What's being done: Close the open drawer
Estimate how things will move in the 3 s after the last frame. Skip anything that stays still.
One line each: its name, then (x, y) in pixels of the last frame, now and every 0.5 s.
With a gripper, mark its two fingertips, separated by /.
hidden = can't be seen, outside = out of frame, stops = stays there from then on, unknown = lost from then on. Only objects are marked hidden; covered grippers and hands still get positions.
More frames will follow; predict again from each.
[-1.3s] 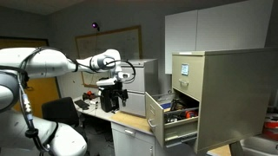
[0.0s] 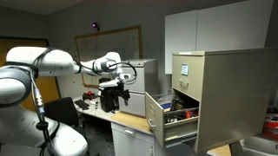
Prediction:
beige filing cabinet drawer: (173, 118) (173, 118) (173, 118) (178, 117) (187, 115) (193, 113) (196, 113)
black robot gripper: (126, 105)/(127, 104) (132, 107)/(134, 106) (142, 106)/(143, 105) (154, 102)/(155, 100) (166, 99)/(166, 98) (175, 97)/(176, 96) (180, 97)/(180, 95)

